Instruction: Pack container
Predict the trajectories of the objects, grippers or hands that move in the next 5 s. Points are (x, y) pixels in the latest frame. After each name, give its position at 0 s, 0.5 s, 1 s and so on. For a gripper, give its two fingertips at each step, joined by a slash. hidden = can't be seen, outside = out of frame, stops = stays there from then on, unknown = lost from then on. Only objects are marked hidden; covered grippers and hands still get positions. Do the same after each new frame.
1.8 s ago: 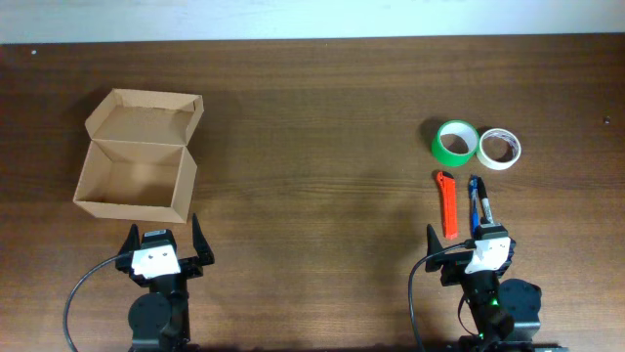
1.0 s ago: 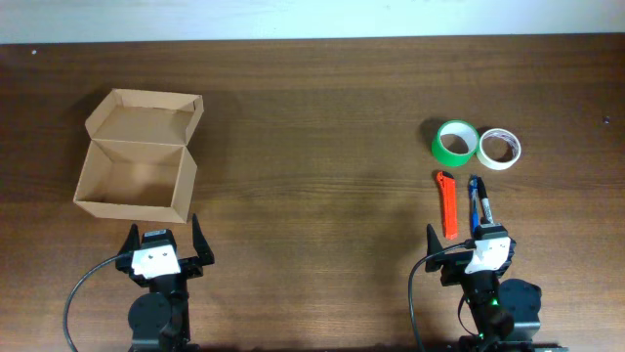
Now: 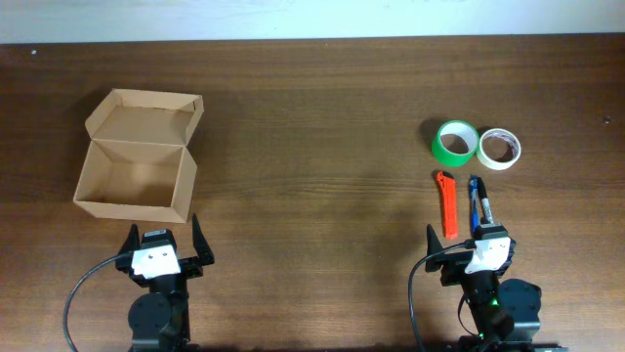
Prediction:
open cardboard box: (140, 156) (140, 156) (140, 156) (140, 156) (140, 156) (140, 156) (140, 156) (145, 109) (201, 79) (306, 95) (344, 124)
robot's left gripper: (138, 227)/(192, 216) (145, 224)/(199, 216) (142, 214)/(196, 204) (112, 127)/(174, 120) (119, 128)/(177, 123) (151, 168)/(191, 170) (181, 176)/(190, 177) (187, 173)/(187, 173) (251, 89)/(251, 89) (366, 138)/(366, 138) (382, 158)/(382, 158)
robot's right gripper: (430, 227)/(480, 220) (430, 227)/(480, 220) (436, 218)/(486, 216) (504, 133)/(563, 142) (563, 150)/(619, 178) (555, 178)/(598, 212) (553, 175)/(595, 210) (550, 173)/(591, 208) (550, 172)/(591, 207) (547, 170)/(587, 206) (545, 169)/(584, 204)

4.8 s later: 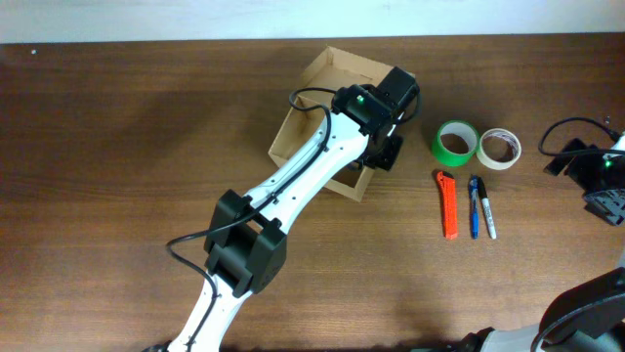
open cardboard box: (341, 122) (350, 126) (358, 129) (367, 133) stops
green tape roll: (455, 143) (455, 143) (455, 143) (455, 143) (455, 143) (455, 143) (455, 143) (466, 129) (484, 105) (411, 88) (332, 100)
robot's left gripper: (376, 157)/(376, 157) (393, 163)/(393, 163) (381, 149)/(413, 170) (342, 88)/(385, 114) (96, 76)/(156, 69) (95, 106)/(150, 93) stops
robot's right gripper: (546, 170)/(586, 205) (545, 169)/(584, 204) (545, 168)/(584, 204) (550, 155)/(587, 183) (480, 126)/(524, 142) (458, 143)/(490, 156) (462, 138)/(486, 148) (469, 151)/(471, 152) (498, 121)/(498, 121) (421, 81)/(422, 81) (353, 99)/(354, 99)

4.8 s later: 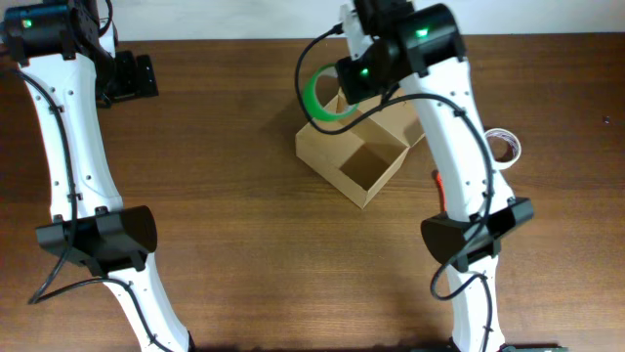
green tape roll: (331, 93) (333, 111) (336, 129) (339, 142) (343, 136) stops
robot's right gripper: (353, 86)/(353, 86) (351, 107)/(352, 107) (349, 118)/(350, 118) (356, 139)/(356, 138) (356, 134)/(365, 131) (364, 109)/(380, 103) (545, 90)/(579, 97) (540, 141)/(561, 156) (518, 146)/(535, 159) (509, 156)/(523, 168) (512, 164)/(522, 171)

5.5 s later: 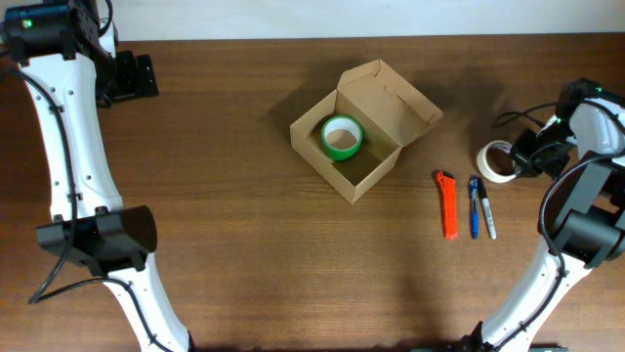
white tape roll: (499, 161) (415, 119) (355, 104) (335, 126) stops
robot's right gripper: (513, 174)/(514, 174) (490, 80)/(491, 80) (349, 111)/(349, 111) (354, 115)/(355, 114) (354, 116)/(355, 116) (349, 122)/(357, 119) (355, 107)/(371, 100) (528, 76)/(564, 77) (469, 184)/(497, 190) (446, 198)/(471, 202) (437, 203)/(457, 206)

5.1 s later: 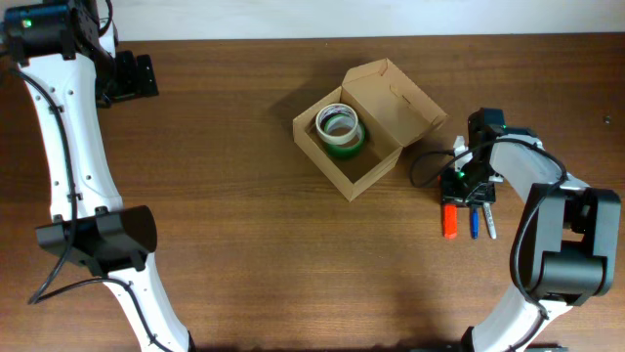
orange utility knife: (448, 204) (455, 176) (435, 107) (347, 130) (342, 135) (336, 144) (329, 154) (328, 162) stops
robot's right gripper: (444, 204)/(453, 205) (456, 181)/(459, 182) (415, 86)/(418, 84) (347, 131)/(350, 130) (344, 134)/(346, 133) (331, 145)/(333, 143) (324, 155)/(329, 152) (320, 130)/(337, 117) (511, 104)/(549, 102) (491, 177)/(522, 184) (467, 190)/(491, 196)

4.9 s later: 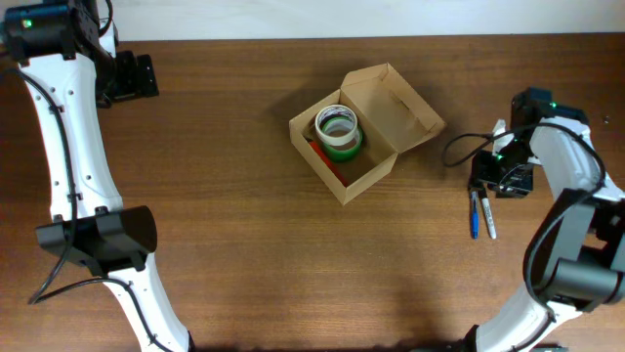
blue pen: (474, 206) (474, 206) (474, 206) (471, 205) (468, 128) (384, 83) (345, 135) (335, 145) (327, 156) hidden hidden
robot's right gripper: (469, 190)/(494, 195) (461, 198)/(484, 202) (458, 209)/(478, 213) (470, 210)/(473, 210) (492, 132)/(492, 132) (382, 87)/(382, 87) (344, 138)/(344, 138) (337, 147)/(337, 146) (326, 158)/(327, 157) (327, 160)/(338, 152) (534, 75)/(559, 72)

